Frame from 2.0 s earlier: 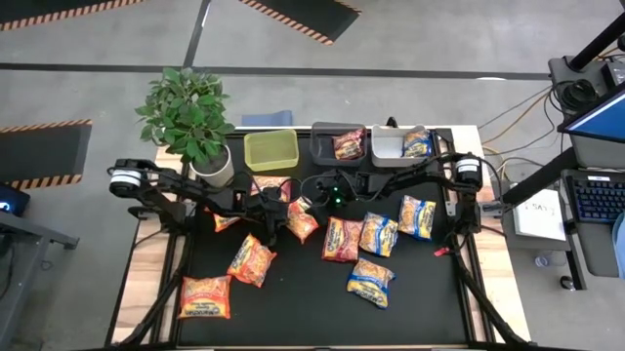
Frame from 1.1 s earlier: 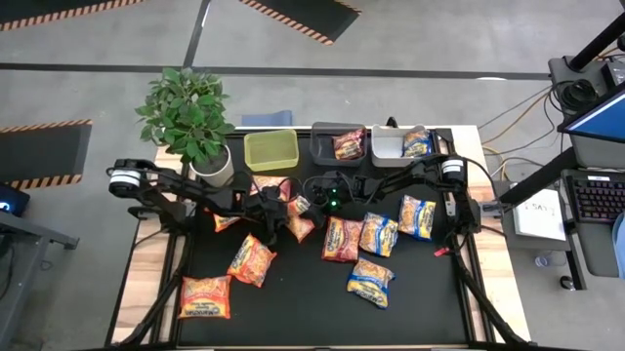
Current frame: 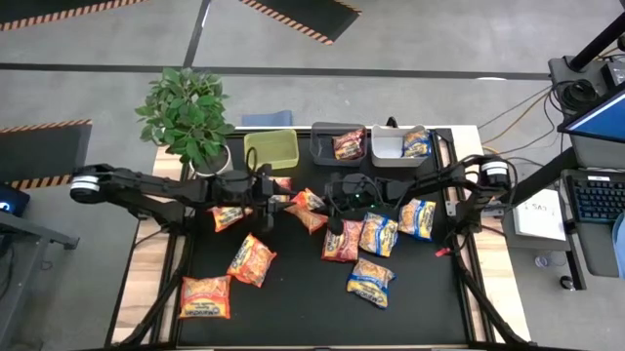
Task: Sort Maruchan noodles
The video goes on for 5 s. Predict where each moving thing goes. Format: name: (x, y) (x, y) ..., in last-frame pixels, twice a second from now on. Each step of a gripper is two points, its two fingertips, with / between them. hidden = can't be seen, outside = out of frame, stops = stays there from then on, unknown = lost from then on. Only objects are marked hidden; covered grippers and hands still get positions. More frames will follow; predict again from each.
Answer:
orange noodle packet: (307, 211) (306, 210) (306, 210) (306, 209) (291, 183) (270, 149) (264, 142) (262, 145) (261, 149) stops
left gripper: (297, 193)/(296, 204) (299, 192)/(299, 208) (302, 192)/(301, 212) (303, 201)/(302, 208) (291, 183)/(291, 187) (274, 156)/(275, 161) (269, 151)/(270, 156) (268, 153)/(270, 158) (268, 156)/(270, 161) (266, 154)/(270, 163) (264, 152)/(270, 164)
right gripper: (314, 208)/(316, 213) (314, 208)/(316, 213) (314, 208)/(316, 213) (314, 208)/(316, 213) (319, 194)/(321, 199) (326, 176)/(327, 180) stops

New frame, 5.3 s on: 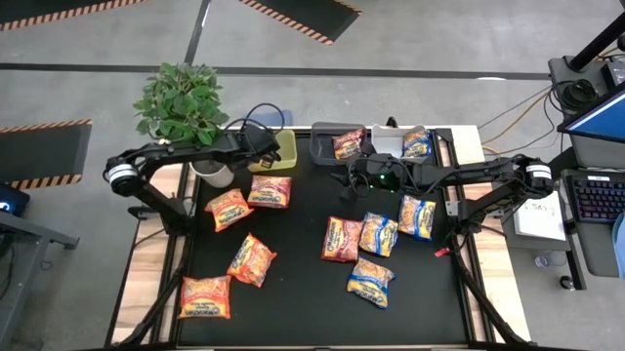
red noodle packet: (270, 191) (270, 191) (270, 191) (271, 192) (275, 194) (278, 196) (278, 197) (280, 198) (289, 197) (294, 197) (294, 197)
left gripper: (263, 150)/(270, 166) (270, 176)/(272, 189) (274, 194)/(273, 204) (273, 199)/(272, 205) (275, 199)/(274, 205) (277, 200)/(276, 206) (275, 199)/(274, 204) (276, 198)/(275, 204) (281, 199)/(280, 204) (288, 197)/(287, 203) (291, 196)/(290, 202)
right gripper: (330, 174)/(330, 177) (331, 174)/(331, 178) (331, 175)/(331, 178) (332, 175)/(332, 178) (333, 177)/(333, 182) (334, 181)/(334, 187) (327, 185)/(328, 191) (320, 188)/(321, 196) (311, 188)/(314, 201) (305, 184)/(310, 201) (302, 180)/(308, 198)

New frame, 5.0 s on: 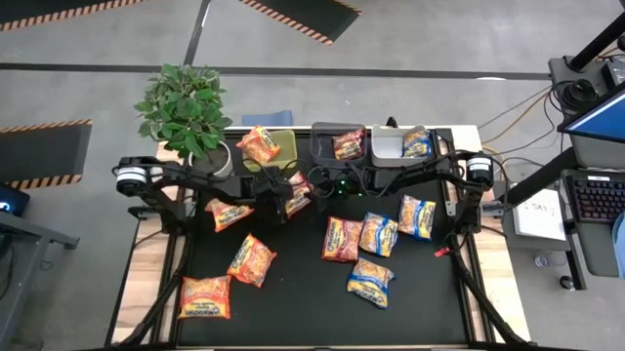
red noodle packet: (294, 197) (294, 200) (295, 202) (298, 201) (301, 202) (303, 202) (304, 202) (309, 176) (329, 146) (339, 145) (336, 146)
left gripper: (291, 196)/(290, 202) (287, 198)/(286, 204) (283, 200)/(282, 206) (285, 202)/(284, 208) (288, 202)/(287, 208) (288, 195)/(288, 201) (287, 187)/(287, 193) (279, 171)/(280, 176) (282, 165)/(283, 169) (287, 169)/(288, 173) (290, 174)/(291, 178)
right gripper: (302, 180)/(308, 198) (303, 180)/(309, 198) (304, 180)/(309, 198) (302, 182)/(308, 199) (303, 193)/(306, 200) (304, 194)/(306, 199) (305, 193)/(307, 198) (310, 169)/(312, 173) (326, 144)/(328, 148) stops

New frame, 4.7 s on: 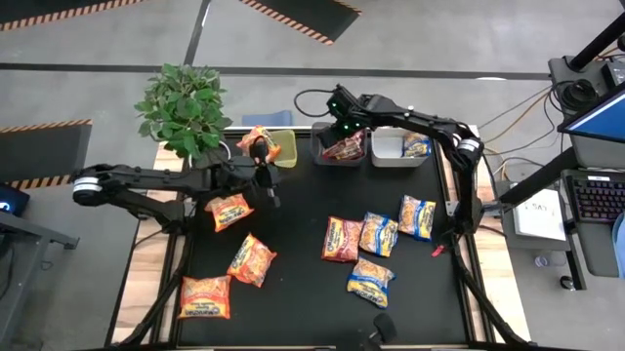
red noodle packet: (342, 239) (342, 239) (342, 239) (342, 239) (342, 239) (342, 239) (342, 239) (336, 239) (326, 240) (322, 240) (317, 240)
blue noodle packet: (379, 234) (379, 234) (379, 234) (379, 234) (379, 234) (379, 234) (379, 234) (372, 234) (361, 235) (357, 234) (353, 233)
left gripper: (289, 173)/(290, 176) (291, 175)/(292, 178) (292, 175)/(293, 178) (292, 175)/(293, 178) (292, 174)/(293, 178) (292, 173)/(293, 177) (293, 172)/(294, 176) (294, 172)/(295, 175) (299, 176)/(300, 180) (311, 188)/(311, 192) (323, 199)/(323, 204)
right gripper: (330, 141)/(333, 145) (325, 141)/(328, 145) (318, 141)/(324, 146) (313, 139)/(322, 148) (316, 138)/(327, 149) (327, 146)/(336, 159) (351, 181)/(356, 195) (365, 220)/(371, 232) (367, 224)/(371, 234) (370, 215)/(374, 225) (373, 206)/(377, 216)

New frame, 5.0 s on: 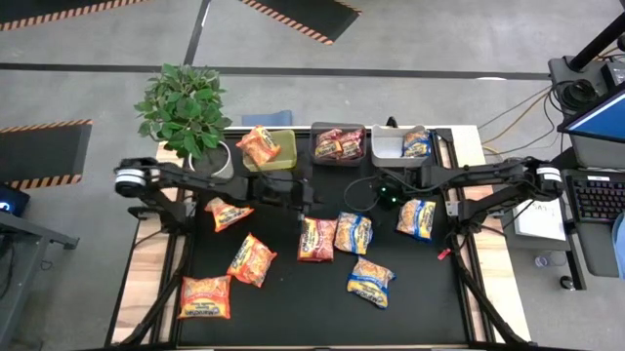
blue noodle packet: (353, 233) (353, 233) (353, 233) (353, 233) (352, 231) (352, 230) (351, 230) (349, 229) (347, 224) (345, 213) (375, 153)
left gripper: (323, 199)/(323, 204) (329, 215)/(329, 220) (335, 231)/(334, 236) (340, 241)/(338, 246) (343, 240)/(341, 245) (345, 239)/(343, 244) (345, 239)/(343, 244) (345, 239)/(343, 244) (341, 231)/(339, 236) (337, 220)/(335, 225) (329, 201)/(329, 205)
right gripper: (373, 206)/(377, 216) (371, 207)/(375, 219) (369, 208)/(373, 221) (366, 209)/(371, 224) (362, 213)/(368, 229) (359, 214)/(366, 231) (355, 215)/(363, 233) (348, 223)/(351, 229) (348, 218)/(350, 223) (349, 207)/(351, 212) (375, 156)/(377, 160)

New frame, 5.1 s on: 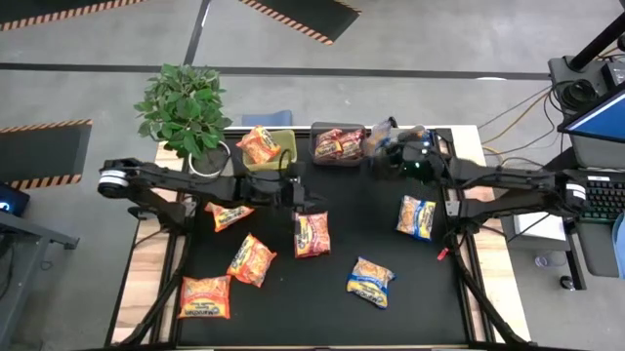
blue noodle packet: (383, 139) (407, 137) (400, 137) (400, 133) (399, 137) (397, 141) stops
right gripper: (381, 145)/(384, 149) (401, 138)/(404, 142) (394, 138)/(397, 142) (394, 135)/(397, 138) (393, 139)/(396, 143) (390, 142)/(394, 147) (390, 141)/(396, 149) (389, 139)/(396, 149) (388, 138)/(396, 149) (387, 136)/(396, 147) (387, 134)/(397, 144)

